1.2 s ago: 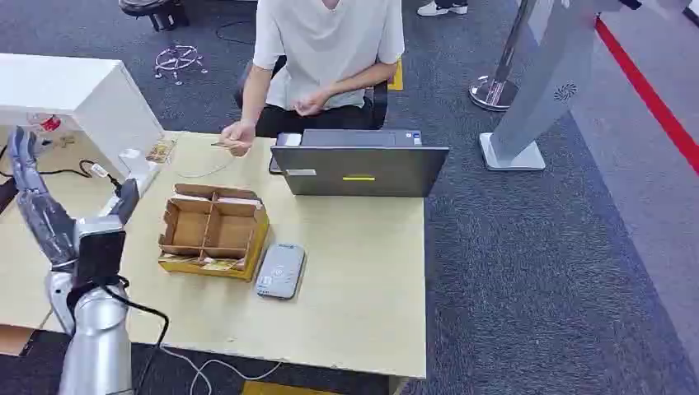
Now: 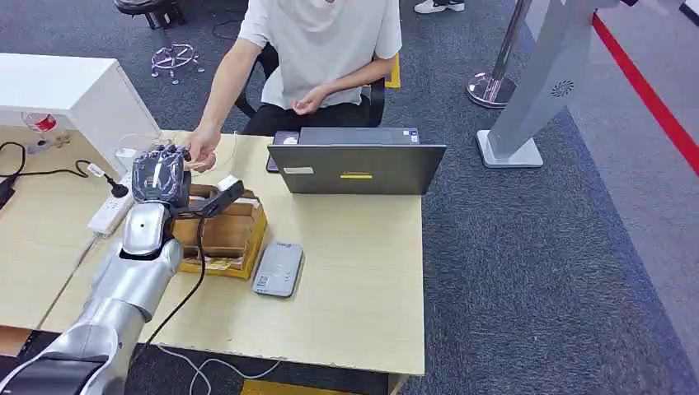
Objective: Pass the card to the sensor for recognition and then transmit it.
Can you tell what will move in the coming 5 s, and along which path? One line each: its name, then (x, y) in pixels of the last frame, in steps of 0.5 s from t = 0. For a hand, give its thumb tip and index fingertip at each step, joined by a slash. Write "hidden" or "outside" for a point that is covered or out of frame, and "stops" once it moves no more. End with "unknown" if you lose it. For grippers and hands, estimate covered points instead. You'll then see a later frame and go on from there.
yellow printed card: (186, 160) (225, 172) (291, 199) (290, 224) (290, 250) (289, 237) (287, 199) (251, 158) (205, 118) hidden hidden
robot hand: (188, 166)/(185, 151) (224, 178)/(224, 166) (294, 206)/(299, 195) (293, 229)/(299, 217) (293, 253)/(298, 238) (288, 240)/(293, 227) (279, 205)/(285, 193) (243, 165)/(246, 152) (201, 123)/(201, 109) (229, 152)/(229, 96) (280, 230)/(282, 179)
human hand on the left: (192, 154)/(186, 164) (222, 151)/(219, 159) (261, 141)/(262, 153) (259, 139)/(258, 150) (257, 137)/(255, 147) (257, 137)/(254, 147) (258, 138)/(254, 147) (236, 127)/(233, 136) (209, 112)/(205, 122) (229, 147)/(228, 157) (230, 150)/(221, 156)
human hand on the right: (296, 101)/(295, 109) (295, 101)/(294, 109) (294, 100)/(293, 108) (280, 94)/(274, 101) (266, 88)/(254, 93) (263, 81)/(255, 89) (268, 74)/(268, 88) (263, 60)/(266, 79) (257, 43)/(259, 69) (259, 65)/(265, 89) (259, 71)/(264, 85)

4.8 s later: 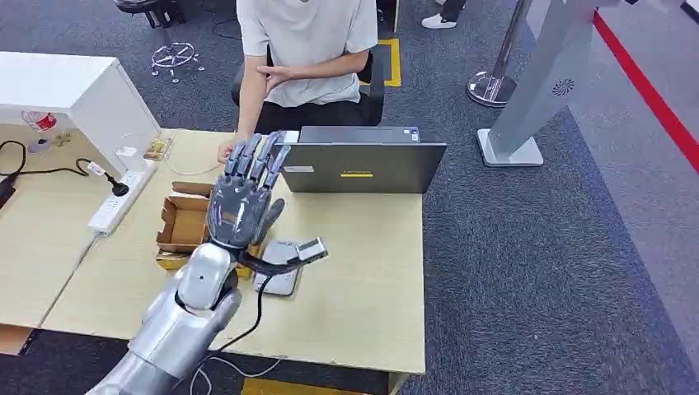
yellow printed card: hidden (236, 154) (230, 163) (235, 164) (238, 166) (239, 171) (241, 175) (245, 176) stops
yellow printed card: hidden hidden hidden hidden (220, 262) (220, 262) (220, 261) (215, 242) (197, 195) (140, 106) (138, 96)
robot hand: (282, 201)/(287, 146) (278, 273)/(274, 227) (253, 302)/(265, 248) (232, 294)/(238, 238) (213, 286)/(215, 229) (213, 278)/(214, 226) (218, 269)/(220, 237) (207, 247)/(212, 235) (181, 202)/(187, 192) (126, 110)/(129, 98) (128, 103)/(115, 67)
human hand on the left: (227, 151)/(221, 158) (235, 150)/(222, 152) (230, 152)/(216, 152) (233, 152)/(218, 150) (236, 153)/(221, 149) (242, 158)/(231, 158) (253, 161)/(244, 168) (252, 157)/(247, 168) (250, 152)/(245, 163) (198, 113)/(194, 141) (149, 91)/(135, 104)
human hand on the right: (258, 69)/(264, 88) (261, 74)/(264, 81) (272, 70)/(269, 84) (272, 64)/(268, 76) (272, 59)/(268, 70) (272, 59)/(268, 70) (272, 61)/(268, 71) (272, 61)/(267, 70) (271, 59)/(266, 68) (265, 50)/(259, 60) (262, 31)/(255, 38)

